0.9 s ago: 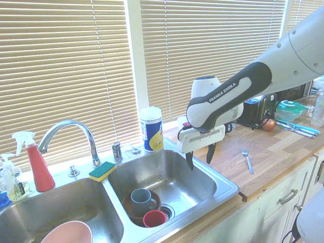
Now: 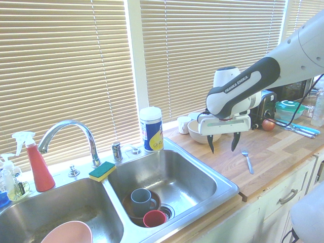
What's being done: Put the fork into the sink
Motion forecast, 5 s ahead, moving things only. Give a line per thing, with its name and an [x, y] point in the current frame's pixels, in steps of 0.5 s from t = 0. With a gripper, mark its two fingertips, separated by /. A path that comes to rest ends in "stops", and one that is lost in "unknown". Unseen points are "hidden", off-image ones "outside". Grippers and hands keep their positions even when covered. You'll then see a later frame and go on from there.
silver fork: [248, 161] [248, 161] [248, 161] [248, 161] [248, 161] [248, 161] [247, 161] [228, 158] [203, 154] [177, 150] [172, 179]
robot gripper: [213, 153]/[232, 151] [230, 150]/[250, 150] [238, 158]/[258, 159] [239, 161]/[258, 162] [241, 161]/[256, 162] [243, 160]/[251, 160] [245, 160]/[249, 160] [227, 158]/[229, 158] [201, 154]/[203, 154] [175, 150]/[177, 150] [171, 180]/[173, 179]

